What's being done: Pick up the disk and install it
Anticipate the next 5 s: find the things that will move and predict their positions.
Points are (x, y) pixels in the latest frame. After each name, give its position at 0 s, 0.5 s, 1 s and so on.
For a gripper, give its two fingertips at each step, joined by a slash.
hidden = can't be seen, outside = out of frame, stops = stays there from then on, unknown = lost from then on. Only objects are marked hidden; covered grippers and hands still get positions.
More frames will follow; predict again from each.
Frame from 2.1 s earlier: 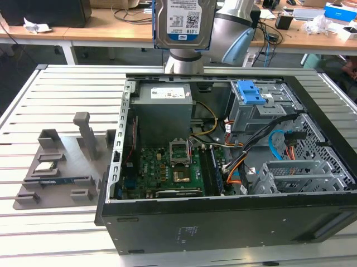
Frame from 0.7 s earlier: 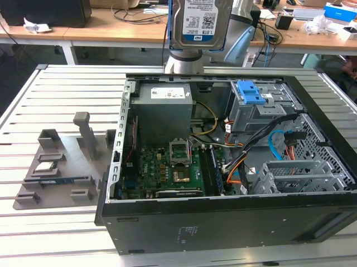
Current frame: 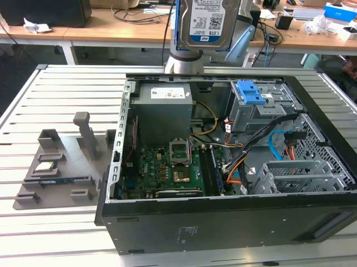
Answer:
hard disk in blue caddy: (208, 14) (211, 14) (214, 15) (216, 17) (216, 23) (216, 27) (217, 29) (218, 31) (219, 32) (219, 34) (220, 35)
black robot gripper: outside outside outside outside (212, 8)/(211, 4) (213, 10)/(212, 5) (214, 12)/(213, 8) (215, 15)/(213, 10) (215, 17)/(214, 11) (216, 18)/(215, 13) (217, 20)/(216, 15)

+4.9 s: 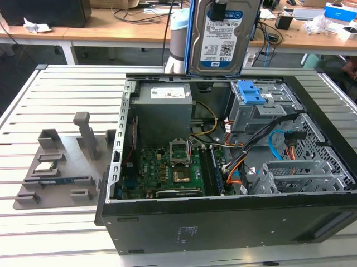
hard disk in blue caddy: (220, 35) (221, 36) (221, 38) (222, 39) (223, 41) (224, 43) (225, 44) (226, 46) (227, 47) (228, 49) (229, 50)
black robot gripper: (217, 20)/(216, 14) (218, 22)/(216, 16) (218, 23)/(217, 17) (219, 24)/(218, 19) (220, 27)/(219, 21) (221, 29)/(220, 22) (222, 30)/(221, 24) (223, 32)/(222, 26) (223, 34)/(222, 28) (224, 36)/(223, 29) (225, 38)/(224, 31)

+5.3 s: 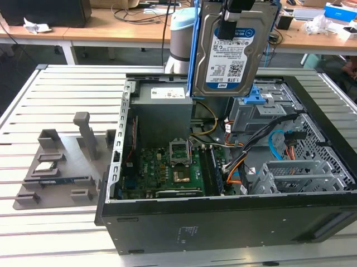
hard disk in blue caddy: (229, 51) (230, 53) (231, 54) (232, 56) (233, 58) (235, 60) (236, 62) (237, 64) (239, 67) (241, 70) (242, 72)
black robot gripper: (225, 39)/(224, 32) (226, 41)/(225, 34) (227, 43)/(226, 36) (228, 45)/(227, 38) (229, 47)/(228, 40) (230, 49)/(229, 42) (231, 51)/(230, 44) (233, 54)/(231, 46) (234, 58)/(232, 50) (236, 61)/(234, 53) (237, 64)/(235, 56)

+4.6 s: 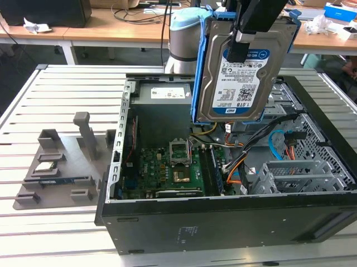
hard disk in blue caddy: (241, 70) (243, 73) (244, 76) (245, 80) (247, 83) (249, 87) (251, 90) (252, 92) (252, 93) (261, 93) (276, 94)
black robot gripper: (236, 62)/(234, 53) (238, 65)/(235, 56) (239, 68)/(237, 60) (241, 72)/(239, 63) (243, 76)/(240, 67) (244, 80)/(242, 71) (246, 84)/(243, 74) (247, 87)/(244, 77) (247, 88)/(244, 78) (257, 90)/(254, 80) (274, 91)/(270, 81)

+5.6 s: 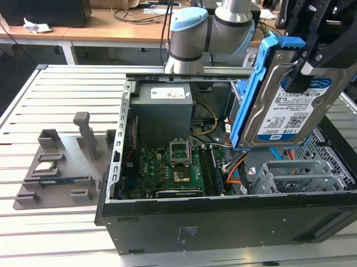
hard disk in blue caddy: (294, 95) (305, 95) (317, 96) (325, 96) (331, 96) (337, 97) (343, 97) (348, 97) (347, 103) (346, 107) (345, 110)
black robot gripper: (295, 92)/(289, 82) (306, 92)/(301, 82) (320, 93)/(313, 83) (328, 93)/(322, 83) (336, 94)/(329, 84) (342, 94)/(335, 84) (348, 94)/(340, 84) (353, 95)/(345, 85) (353, 101)/(345, 91) (352, 105)/(344, 95) (351, 108)/(343, 98)

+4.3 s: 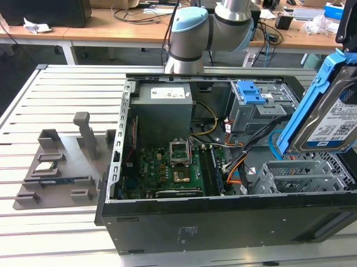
hard disk in blue caddy: (346, 106) (345, 108) (344, 111) (343, 113) (341, 115) (340, 117) (338, 120) (337, 121) (336, 123) (334, 126) (334, 128)
black robot gripper: (353, 104)/(345, 94) (351, 107)/(344, 97) (350, 110)/(343, 100) (349, 112)/(341, 102) (347, 114)/(339, 104) (345, 116)/(338, 106) (343, 118)/(336, 108) (341, 120)/(335, 110) (340, 123)/(333, 113) (337, 125)/(331, 115) (337, 128)/(331, 118)

